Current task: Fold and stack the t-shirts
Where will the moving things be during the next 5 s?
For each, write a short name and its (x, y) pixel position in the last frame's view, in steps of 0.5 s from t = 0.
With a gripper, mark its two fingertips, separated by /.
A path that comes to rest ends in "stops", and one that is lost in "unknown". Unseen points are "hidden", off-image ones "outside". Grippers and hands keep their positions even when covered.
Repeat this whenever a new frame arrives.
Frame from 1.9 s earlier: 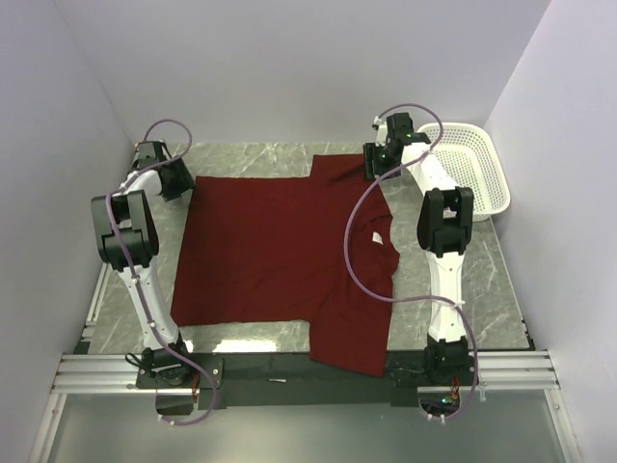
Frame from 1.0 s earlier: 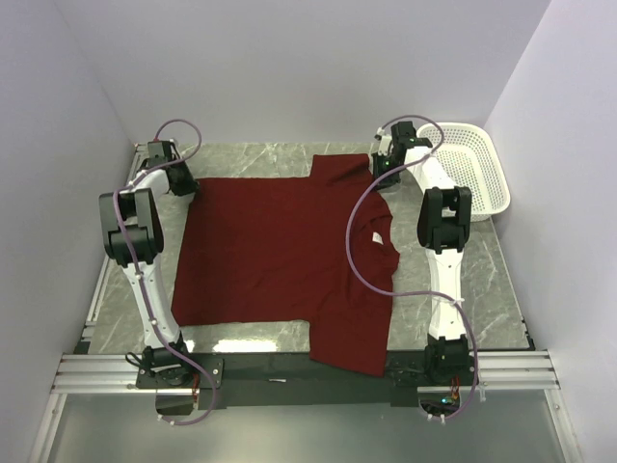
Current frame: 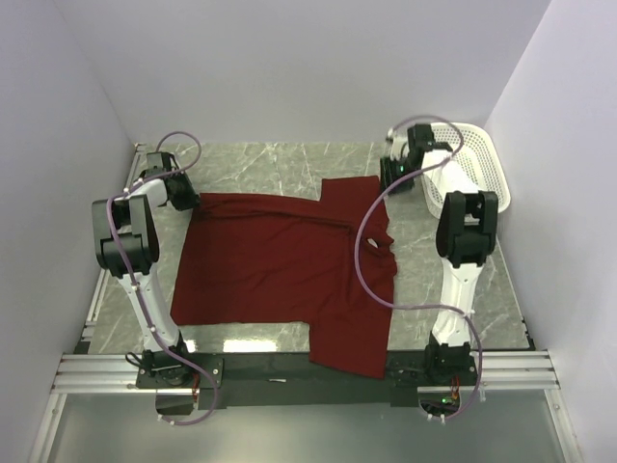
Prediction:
robot's left gripper: (201, 204)/(201, 204) (201, 204)/(201, 204) (201, 204)/(201, 204) (202, 205)/(202, 205) (202, 205)/(202, 205) (202, 208)/(202, 208) (197, 195)/(202, 192) (197, 192)/(206, 187) (201, 187)/(208, 183) stops
robot's right gripper: (379, 196)/(387, 195) (374, 184)/(383, 185) (372, 179)/(381, 180) (369, 183)/(377, 183) (373, 184)/(373, 184) (378, 194)/(378, 194) (378, 169)/(378, 169) stops

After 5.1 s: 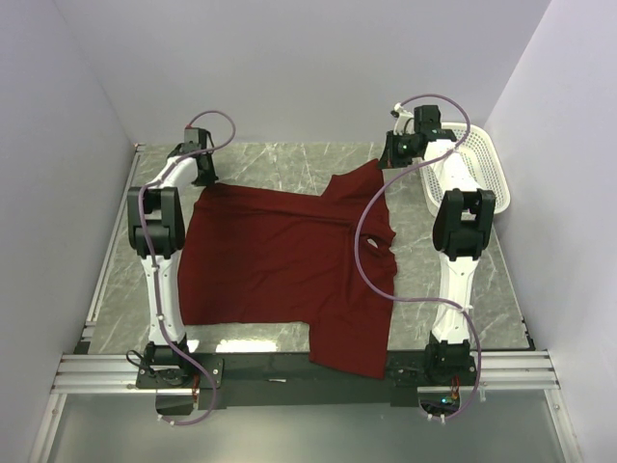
dark red t-shirt: (293, 265) (292, 259) (291, 215) (327, 142) (340, 186) (295, 254) (292, 245) (292, 242) (292, 243) (292, 246) (292, 250)
robot's left gripper: (208, 185)/(210, 185) (212, 181)/(212, 181) (181, 120)/(181, 120) (108, 57)/(108, 57) (24, 66)/(24, 66) (166, 139)/(166, 139) (197, 166)/(197, 166) (193, 159)/(193, 159) (196, 161)/(196, 161) (195, 169)/(195, 169) (190, 171)/(190, 171)
robot's right gripper: (378, 167)/(378, 167) (378, 164)/(378, 164) (395, 112)/(395, 112) (501, 23)/(501, 23) (565, 47)/(565, 47) (432, 115)/(432, 115) (367, 134)/(367, 134) (358, 128)/(358, 128) (376, 142)/(376, 142) (375, 150)/(375, 150) (374, 165)/(374, 165)

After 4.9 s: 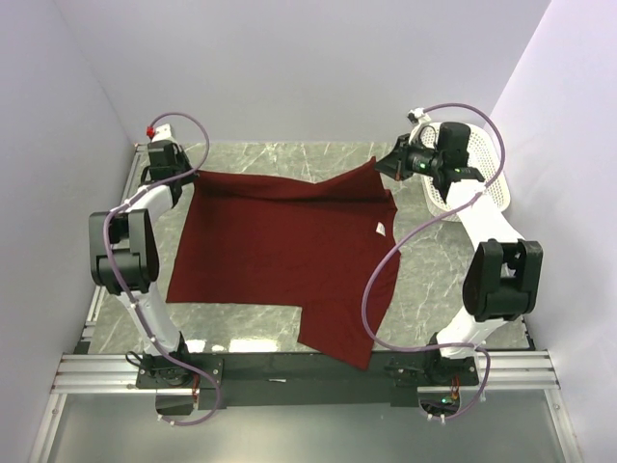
robot's left gripper: (191, 170)/(191, 170) (189, 178)/(189, 178) (188, 180)/(188, 180) (189, 183)/(189, 183) (190, 188)/(190, 188) (189, 188)/(189, 188) (188, 189)/(188, 189) (188, 194)/(189, 193) (153, 184)/(172, 173) (156, 191)/(175, 180) (160, 191)/(179, 181)
robot's right gripper: (374, 165)/(374, 165) (375, 167)/(375, 167) (374, 172)/(374, 172) (374, 176)/(374, 176) (374, 178)/(374, 178) (374, 181)/(374, 181) (373, 183)/(373, 183) (373, 188)/(373, 188) (373, 196)/(373, 196) (373, 202)/(373, 202) (377, 223)/(377, 223)

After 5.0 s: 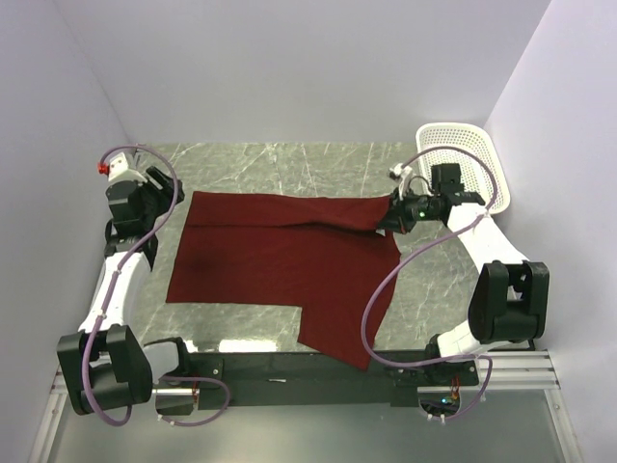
robot's left gripper: (160, 192)/(179, 181) (159, 192)/(179, 181) (162, 201)/(183, 193) (166, 217)/(187, 209) stops
robot's right gripper: (377, 226)/(377, 226) (380, 260)/(388, 245) (345, 237)/(355, 232) (346, 240)/(354, 237) (347, 244)/(350, 242) (344, 247)/(344, 247) (320, 278)/(326, 266) (340, 233)/(352, 221) (343, 237)/(351, 225) (340, 240)/(342, 236) (330, 243)/(330, 243)

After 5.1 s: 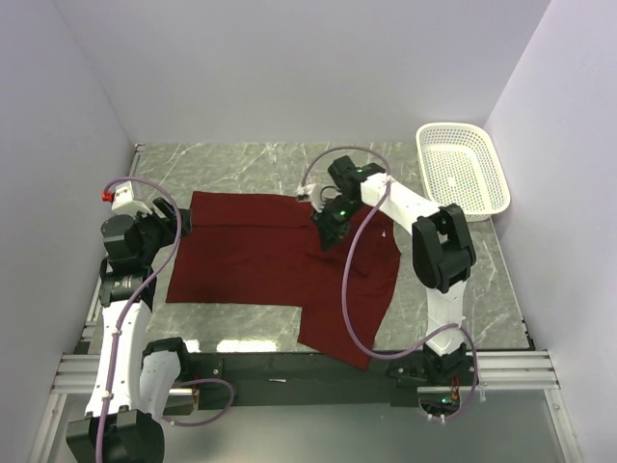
robot's left gripper: (167, 219)/(188, 211) (167, 219)/(188, 211) (179, 246)/(201, 227) (190, 287)/(201, 266) (178, 301)/(186, 286) (177, 301)/(182, 290) (179, 295)/(180, 293) (184, 283)/(184, 283) stops
robot's right gripper: (321, 251)/(322, 248) (327, 258)/(339, 237) (353, 249)/(366, 232) (341, 246)/(355, 221) (340, 254)/(352, 230) (341, 263)/(351, 239) (344, 283)/(347, 255) (355, 352)/(339, 325) (360, 370)/(345, 353) (371, 374)/(356, 359) (366, 370)/(362, 365)

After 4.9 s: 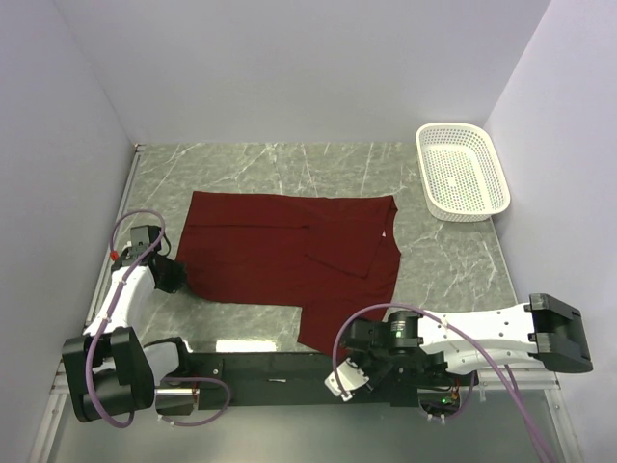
dark red t-shirt: (292, 261) (292, 258) (291, 253) (290, 241) (290, 238) stops
robot's left gripper: (184, 281)/(184, 281) (185, 281)/(185, 281) (189, 279)/(189, 279) (187, 260)/(187, 260) (186, 248)/(186, 248) (186, 247)/(186, 247) (185, 247)/(185, 247) (185, 247)/(185, 247) (183, 247)/(186, 240) (169, 237)/(183, 214) (166, 236)/(186, 216)
robot's right gripper: (370, 373)/(360, 362) (361, 364)/(361, 364) (351, 290)/(351, 290) (365, 238)/(365, 238) (365, 220)/(365, 220) (364, 216)/(364, 216) (364, 212)/(364, 212) (364, 208)/(364, 208) (363, 208)/(363, 208) (362, 211)/(362, 211) (361, 204)/(361, 204)

